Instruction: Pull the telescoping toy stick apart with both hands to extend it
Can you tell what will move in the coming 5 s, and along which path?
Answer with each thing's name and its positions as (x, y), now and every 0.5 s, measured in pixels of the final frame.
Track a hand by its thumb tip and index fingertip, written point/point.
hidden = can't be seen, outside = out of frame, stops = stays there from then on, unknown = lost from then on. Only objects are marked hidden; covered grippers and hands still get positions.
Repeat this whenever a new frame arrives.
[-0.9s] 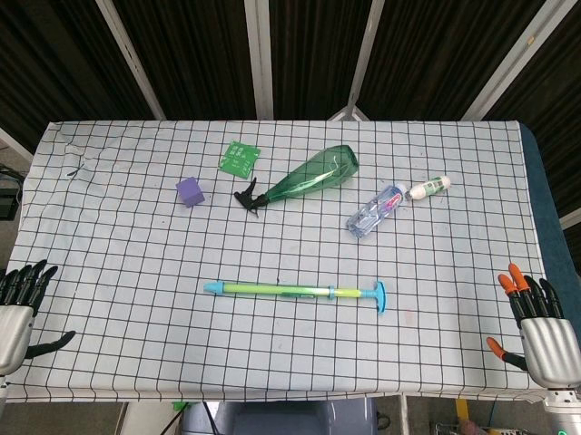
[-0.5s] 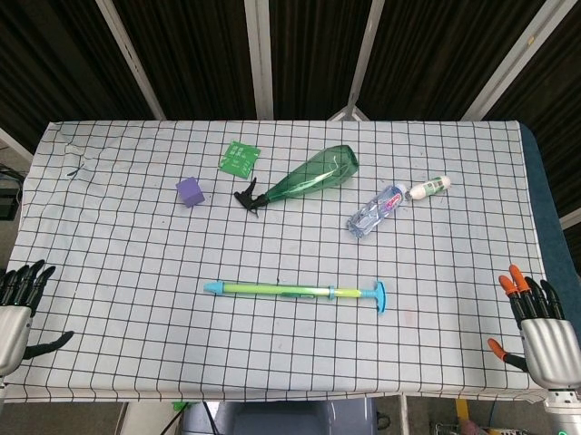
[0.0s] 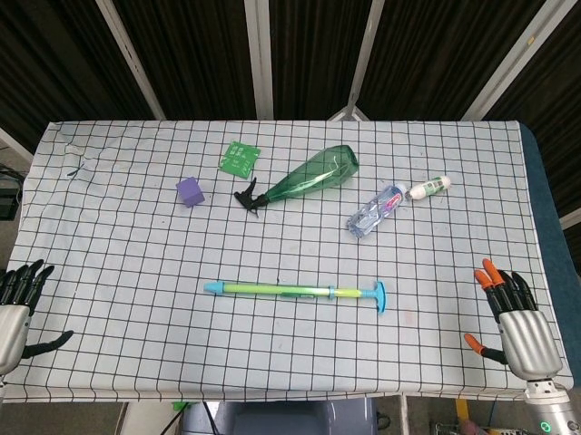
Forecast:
left robot hand: (73, 332)/(54, 266) (77, 334)/(61, 268) (77, 333)/(61, 267) (77, 333)/(60, 266) (76, 332)/(60, 266) (76, 332)/(60, 266) (87, 320)/(74, 254) (131, 299)/(128, 251) (177, 288)/(179, 257) (200, 293)/(202, 266) (216, 296)/(218, 273)
right robot hand: (466, 334)/(476, 272) (419, 317)/(417, 279) (381, 310)/(378, 278) (368, 303)/(368, 282) (367, 300)/(367, 284) (367, 301)/(368, 287) (362, 301)/(363, 288) (363, 300)/(364, 288) stops

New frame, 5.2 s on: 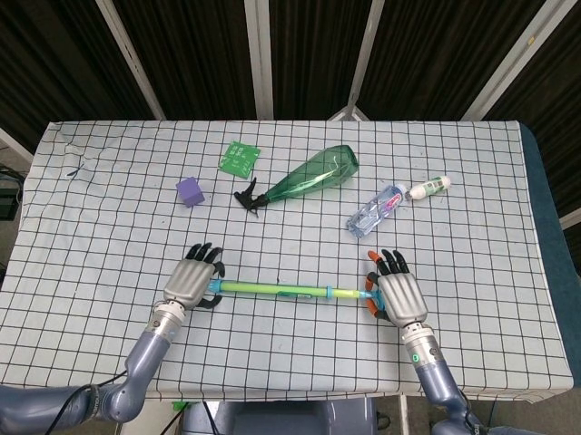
green and blue telescoping toy stick: (293, 291) (294, 289) (292, 289) (288, 290) (278, 291) (273, 299) (269, 299) (269, 298) (271, 297) (273, 301) (276, 309)
left robot hand: (221, 296)/(221, 275) (225, 290)/(226, 276) (218, 291)/(219, 277) (197, 291)/(198, 277) (173, 289)/(175, 275) (155, 295)/(156, 280) (144, 298)/(144, 283) (141, 298)/(141, 283) (140, 297)/(140, 283) (143, 302)/(141, 274) (146, 309)/(141, 259)
right robot hand: (368, 300)/(368, 288) (368, 299)/(369, 288) (371, 299)/(371, 288) (380, 302)/(380, 290) (386, 308)/(386, 295) (394, 315)/(394, 303) (399, 316)/(399, 304) (403, 314)/(403, 302) (405, 312)/(405, 301) (407, 311)/(407, 288) (411, 311)/(409, 268)

